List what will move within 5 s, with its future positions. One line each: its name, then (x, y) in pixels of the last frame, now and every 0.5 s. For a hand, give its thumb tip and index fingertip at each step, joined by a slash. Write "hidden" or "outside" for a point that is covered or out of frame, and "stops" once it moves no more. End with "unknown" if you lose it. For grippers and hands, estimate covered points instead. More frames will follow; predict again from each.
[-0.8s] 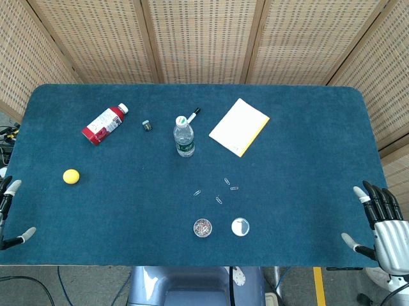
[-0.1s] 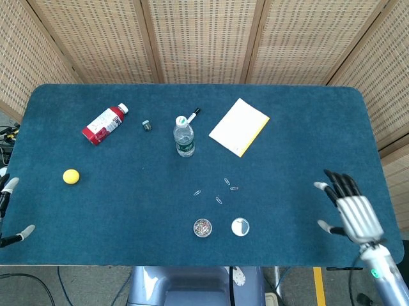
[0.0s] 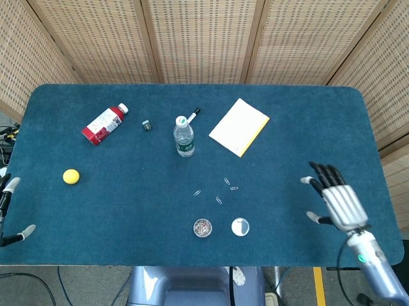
silver paper clip: (234, 188) (234, 188) (234, 188) (234, 188) (234, 188) hidden (233, 189) hidden (226, 193) hidden hidden
left robot hand: (35, 226)/(19, 178) (36, 225)/(22, 178) (38, 224)/(24, 177) (37, 224)/(23, 177) (35, 224)/(20, 177) (35, 224)/(22, 177) (37, 225)/(24, 177) (37, 225)/(25, 178) (38, 226)/(25, 179) stops
right robot hand: (307, 213)/(302, 180) (276, 199)/(271, 179) (248, 189)/(243, 180) (236, 191)/(232, 184) (233, 192)/(230, 186) (233, 191)/(231, 186) (235, 190)/(233, 187) (232, 191)/(230, 187) (220, 207)/(215, 202) (203, 224)/(198, 219) (198, 227)/(192, 222)

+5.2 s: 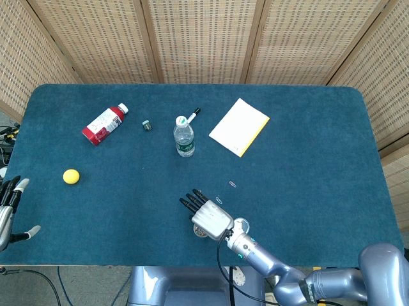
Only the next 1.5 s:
right robot hand: (198, 227)/(193, 222) (199, 224)/(192, 218) (243, 221)/(240, 201) (299, 217)/(299, 181)

